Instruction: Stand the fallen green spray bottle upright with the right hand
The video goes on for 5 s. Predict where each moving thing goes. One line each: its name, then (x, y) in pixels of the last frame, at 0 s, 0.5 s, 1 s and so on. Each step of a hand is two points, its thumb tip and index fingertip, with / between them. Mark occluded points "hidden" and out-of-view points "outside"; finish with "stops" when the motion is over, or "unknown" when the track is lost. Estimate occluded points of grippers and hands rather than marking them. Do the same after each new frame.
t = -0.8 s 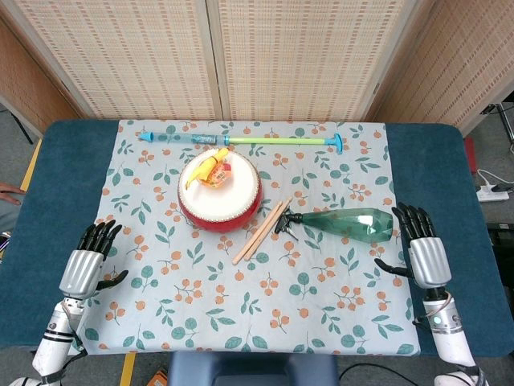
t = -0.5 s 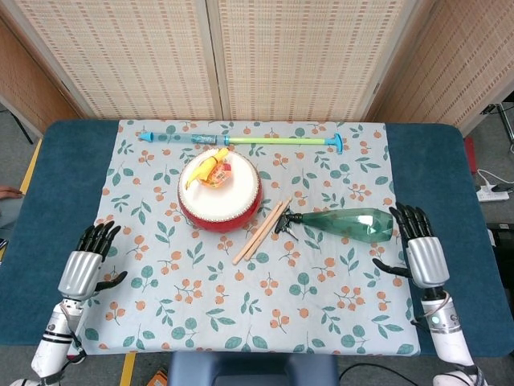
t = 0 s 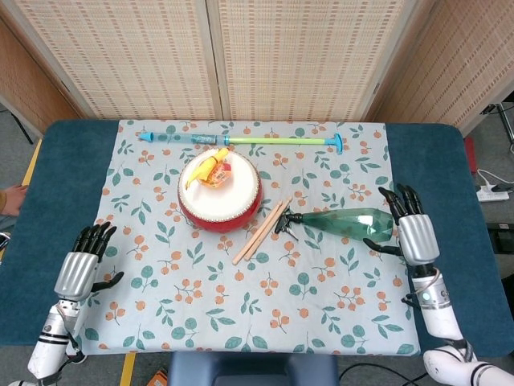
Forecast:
green spray bottle: (341, 224) (341, 224) (341, 224) (341, 224) (342, 224) (343, 225) (343, 223) (350, 215) (347, 212) (337, 212) (327, 216)
left robot hand: (123, 273)/(116, 228) (124, 275)/(116, 229) (124, 276)/(116, 230) (124, 277)/(117, 230) (125, 278)/(118, 230) (125, 276)/(117, 230) (125, 277)/(118, 230) (130, 279)/(124, 232) stops
right robot hand: (364, 240)/(379, 188) (340, 233)/(342, 184) (320, 229)/(315, 186) (311, 230)/(308, 192) (310, 229)/(310, 196) (309, 227)/(310, 199) (309, 222)/(313, 194) (320, 213)/(333, 185) (332, 210)/(345, 190) (341, 204)/(358, 181) (330, 207)/(347, 175)

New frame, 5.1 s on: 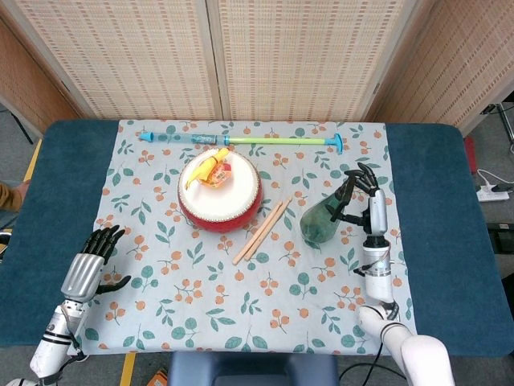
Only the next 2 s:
right robot hand: (328, 207)/(345, 174) (324, 209)/(341, 175) (318, 212)/(329, 181) (313, 223)/(322, 179) (336, 237)/(344, 185)

